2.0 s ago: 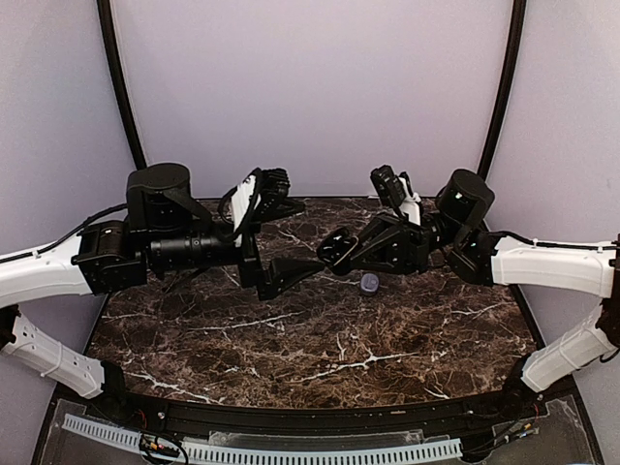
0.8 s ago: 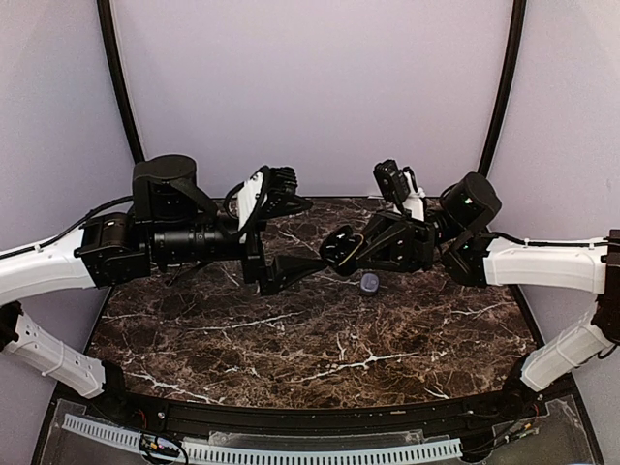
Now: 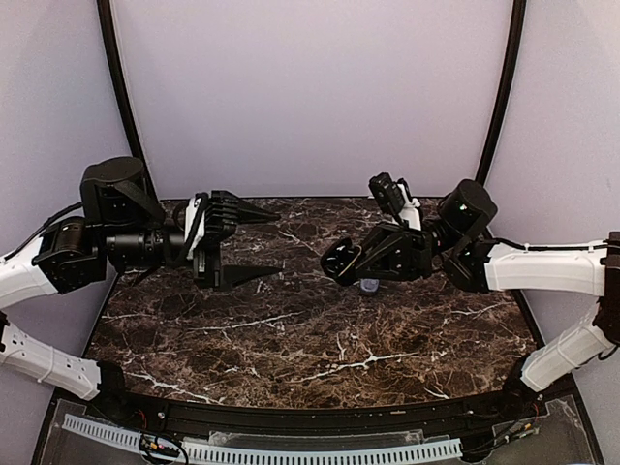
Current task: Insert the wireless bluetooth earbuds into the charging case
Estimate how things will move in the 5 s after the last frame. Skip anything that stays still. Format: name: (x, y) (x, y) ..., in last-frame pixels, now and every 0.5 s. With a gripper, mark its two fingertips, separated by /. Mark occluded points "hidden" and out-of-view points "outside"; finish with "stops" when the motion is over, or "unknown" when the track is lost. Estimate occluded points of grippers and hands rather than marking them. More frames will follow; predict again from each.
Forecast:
black earbud charging case: (342, 263) (344, 275) (339, 283) (335, 287) (331, 291) (327, 293) (325, 292) (324, 292) (323, 293) (324, 290) (326, 282)
robot's left gripper: (281, 221)/(282, 271) (319, 278)/(313, 306) (323, 286)/(317, 306) (325, 293)/(320, 308) (323, 297)/(319, 308) (319, 300)/(316, 309) (316, 296)/(313, 306) (318, 290)/(313, 308) (315, 301)/(312, 309) (314, 297)/(312, 304) (317, 287)/(315, 295)
robot's right gripper: (355, 271)/(346, 267) (356, 284)/(349, 281) (351, 293)/(344, 290) (345, 296)/(339, 294) (342, 300)/(336, 298) (338, 302)/(333, 299) (335, 301)/(330, 298) (334, 303)/(329, 299) (333, 304)/(328, 300) (332, 302)/(328, 297) (334, 295)/(331, 289)

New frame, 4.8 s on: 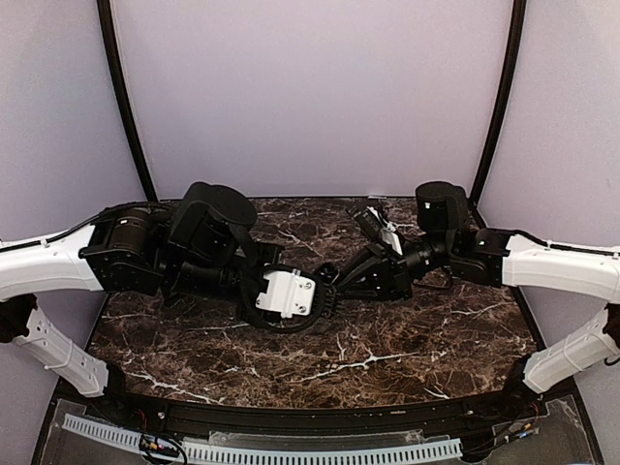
black earbud charging case: (326, 282) (325, 281) (325, 279) (326, 276) (328, 274) (329, 276) (331, 283) (331, 287) (332, 286) (334, 282) (341, 264)
robot's left gripper: (316, 288)/(315, 296) (316, 288)/(314, 296) (314, 281)/(313, 289) (312, 276)/(311, 285) (314, 269)/(313, 280) (302, 242)/(301, 287) (299, 230)/(305, 294) (314, 246)/(318, 306) (316, 244)/(321, 298) (317, 228)/(329, 278) (306, 217)/(315, 275)
robot's right gripper: (334, 295)/(331, 289) (332, 296)/(329, 290) (333, 289)/(330, 284) (333, 286)/(329, 282) (334, 281)/(332, 276) (336, 289)/(333, 283) (343, 296)/(338, 288) (342, 302)/(337, 293) (341, 300)/(337, 292) (340, 297)/(336, 289) (342, 291)/(338, 283)

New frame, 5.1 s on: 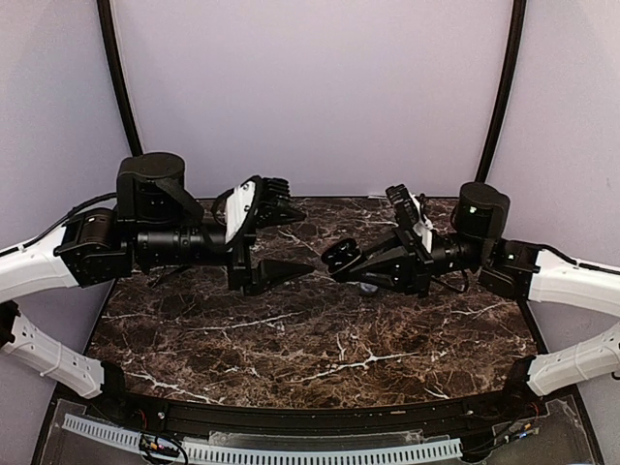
black earbud charging case: (343, 259) (359, 232) (359, 233) (358, 238) (352, 250) (359, 252) (361, 242) stops
robot's left gripper: (306, 219)/(313, 269) (327, 249)/(331, 294) (332, 238)/(340, 281) (335, 234)/(345, 277) (340, 242)/(346, 283) (346, 260)/(347, 293) (334, 251)/(337, 277) (338, 240)/(342, 255) (340, 242)/(344, 256) (341, 244)/(345, 258) (342, 228)/(347, 241)
robot's right gripper: (350, 274)/(347, 265) (362, 246)/(361, 236) (361, 249)/(361, 239) (359, 254)/(358, 244) (355, 268)/(354, 257) (361, 269)/(359, 258) (364, 256)/(364, 246) (365, 253)/(364, 242) (365, 256)/(364, 244) (363, 258)/(363, 246) (359, 262)/(360, 250)

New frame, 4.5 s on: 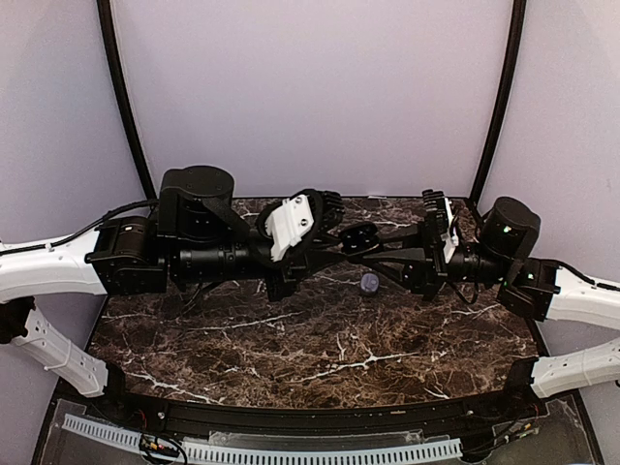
black earbud charging case: (360, 241) (360, 242) (360, 244) (361, 242) (361, 239) (360, 242) (357, 247) (359, 248) (360, 248) (358, 254) (355, 261)
robot's left gripper: (341, 244)/(345, 257) (342, 228)/(348, 240) (338, 226)/(345, 242) (323, 224)/(327, 236) (341, 244)/(345, 256) (341, 238)/(345, 249) (348, 231)/(353, 242) (347, 238)/(351, 250) (344, 252)/(347, 265) (341, 258)/(343, 275) (334, 256)/(334, 289)
robot's right gripper: (362, 258)/(363, 247) (359, 262)/(360, 250) (360, 261)/(361, 250) (363, 257)/(365, 246) (363, 254)/(365, 243) (362, 257)/(364, 246) (358, 263)/(359, 252) (363, 263)/(364, 251) (363, 264)/(363, 252) (360, 274)/(360, 262) (359, 280)/(357, 268)

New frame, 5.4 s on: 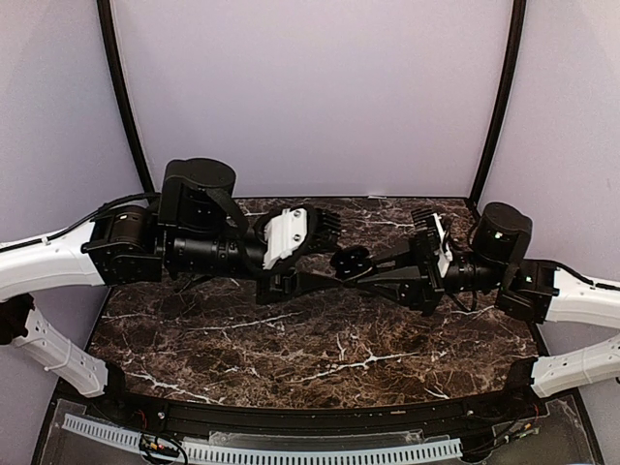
black earbud charging case: (353, 265) (356, 252) (356, 252) (356, 253) (356, 260) (356, 264) (359, 260) (356, 267) stops
robot's left gripper: (340, 252)/(341, 284) (333, 238)/(337, 271) (339, 247)/(342, 280) (341, 246)/(346, 279) (345, 255)/(347, 283) (345, 264)/(345, 294) (317, 224)/(320, 268) (343, 253)/(344, 299) (345, 260)/(345, 296) (343, 258)/(346, 290) (344, 258)/(346, 276)
robot's right gripper: (357, 283)/(356, 271) (360, 268)/(361, 256) (360, 266)/(361, 255) (359, 269)/(360, 257) (358, 276)/(358, 264) (358, 283)/(358, 271) (362, 274)/(361, 263) (359, 280)/(357, 268) (358, 277)/(356, 267) stops

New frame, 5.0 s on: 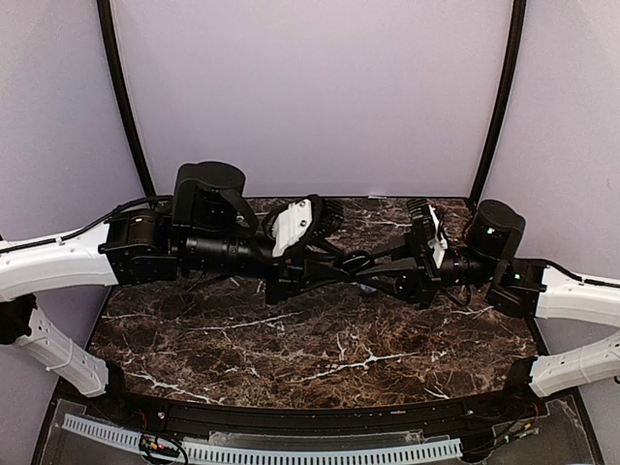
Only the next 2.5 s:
black earbud charging case: (354, 264) (354, 264) (324, 255) (323, 273) (320, 285) (318, 288)
robot's left gripper: (344, 257)/(347, 276) (348, 260)/(350, 275) (301, 238)/(305, 244) (314, 281)/(320, 282) (313, 291)/(319, 290) (292, 267)/(317, 268)
robot's right gripper: (356, 276)/(354, 265) (356, 275)/(354, 261) (369, 252)/(376, 217) (369, 251)/(381, 225) (368, 250)/(382, 227) (377, 241)/(391, 225)

